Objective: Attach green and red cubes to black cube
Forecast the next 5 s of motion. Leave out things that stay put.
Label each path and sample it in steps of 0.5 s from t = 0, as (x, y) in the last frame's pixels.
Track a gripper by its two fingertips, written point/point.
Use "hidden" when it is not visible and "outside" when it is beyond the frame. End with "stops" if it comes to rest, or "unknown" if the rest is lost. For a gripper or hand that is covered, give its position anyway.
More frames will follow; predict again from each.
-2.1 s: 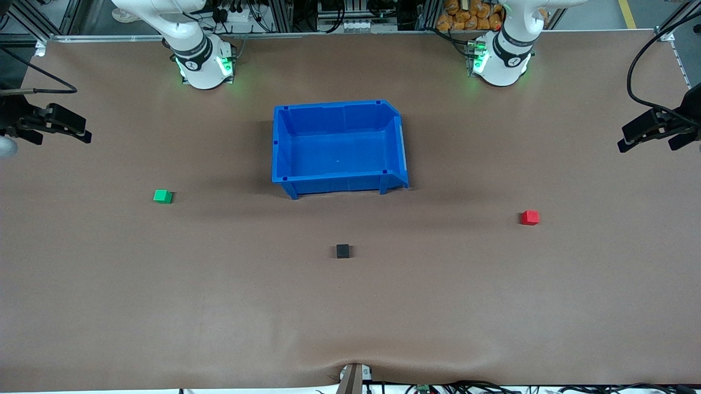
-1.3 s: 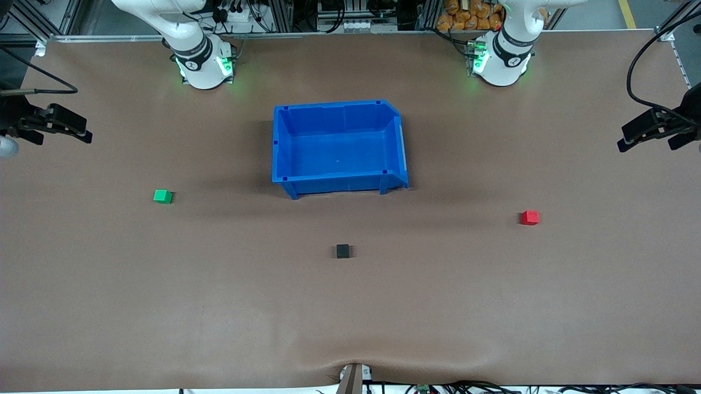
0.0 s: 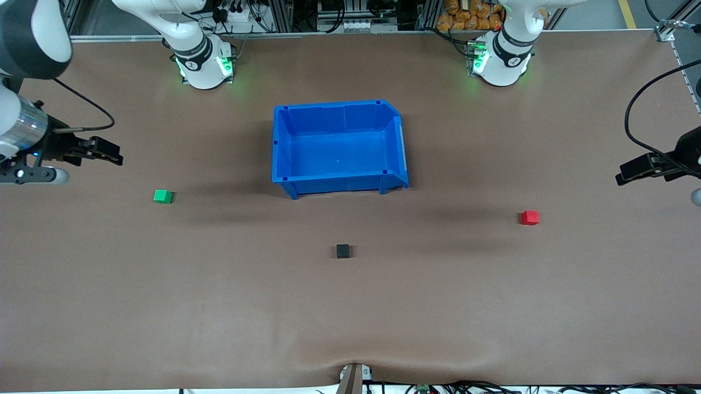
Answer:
robot's left gripper: (621, 183)/(666, 178) (625, 187)/(668, 179) (627, 193)/(666, 183) (617, 205)/(649, 187) (575, 224)/(596, 196) (572, 242)/(588, 214) (550, 237)/(578, 223) (524, 239)/(555, 231) (523, 237)/(555, 231) (523, 232)/(551, 228) (516, 227)/(542, 228)
robot's right gripper: (82, 162)/(120, 161) (98, 166)/(133, 166) (102, 168)/(137, 168) (110, 172)/(143, 172) (120, 176)/(151, 176) (128, 182)/(158, 182) (141, 191)/(168, 191) (146, 197)/(173, 196) stops

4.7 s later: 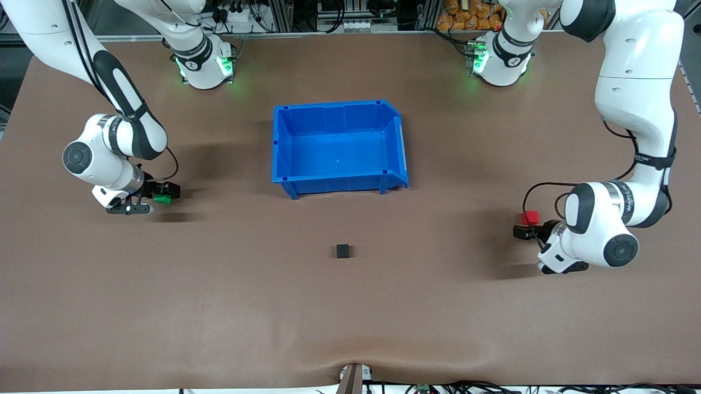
green cube: (163, 197) (163, 197) (163, 197) (163, 197) (163, 199) (175, 217) (195, 232) (221, 238) hidden hidden hidden
red cube: (530, 218) (530, 218) (529, 218) (529, 218) (525, 231) (515, 248) (498, 260) (464, 268) (423, 271) (396, 271) (380, 270)
robot's left gripper: (518, 230)/(547, 227) (519, 227)/(543, 228) (523, 225)/(537, 226) (525, 226)/(536, 227) (522, 240)/(534, 240) (518, 258)/(529, 255) (497, 271)/(506, 265) (474, 278)/(478, 266) (433, 281)/(433, 269) (404, 277)/(404, 264) (386, 274)/(384, 262)
robot's right gripper: (151, 195)/(177, 195) (151, 195)/(177, 194) (151, 195)/(177, 194) (158, 195)/(172, 195) (160, 196)/(171, 196) (167, 218)/(178, 213) (191, 237)/(202, 229) (214, 246)/(221, 235) (249, 251)/(252, 239) (273, 254)/(275, 241) (300, 254)/(302, 242)

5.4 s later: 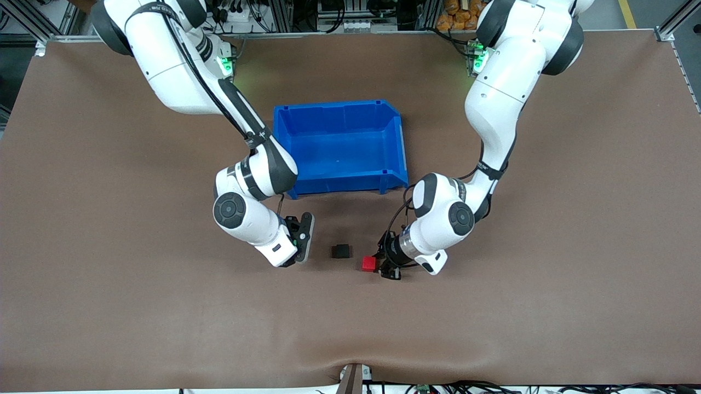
red cube: (369, 264) (362, 259) (355, 254) (352, 252) (352, 253) stops
robot's left gripper: (376, 269)/(375, 257) (366, 262)/(365, 250) (362, 259)/(360, 247) (360, 257)/(358, 245) (360, 260)/(357, 243) (372, 273)/(368, 244) (394, 275)/(395, 244) (423, 281)/(425, 250) (451, 287)/(453, 253) (497, 283)/(504, 249) (552, 258)/(568, 227)
robot's right gripper: (300, 255)/(302, 242) (281, 253)/(283, 241) (279, 251)/(281, 239) (279, 251)/(282, 239) (291, 249)/(293, 237) (299, 248)/(302, 236) (311, 253)/(314, 241) (323, 256)/(326, 244) (323, 257)/(326, 245) (320, 263)/(326, 240) (318, 265)/(326, 237)

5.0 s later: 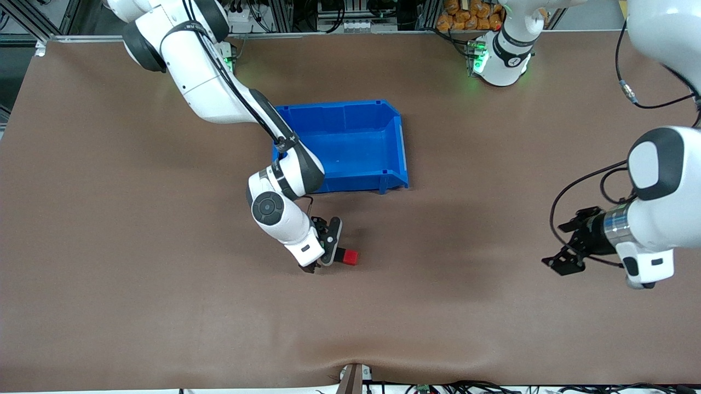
robot's left gripper: (549, 260)/(564, 229) (609, 226)/(633, 198) (603, 211)/(633, 188) (590, 209)/(622, 189) (583, 207)/(615, 189) (589, 195)/(626, 180) (602, 164)/(649, 157) (612, 108)/(664, 106) (639, 111)/(692, 110) (632, 115)/(683, 113) (631, 116)/(681, 115)
robot's right gripper: (318, 265)/(326, 237) (313, 269)/(321, 240) (297, 263)/(307, 234) (269, 264)/(285, 235) (232, 250)/(259, 225) (141, 228)/(176, 207) (56, 182)/(98, 169) (30, 138)/(76, 133) (27, 130)/(71, 130) stops

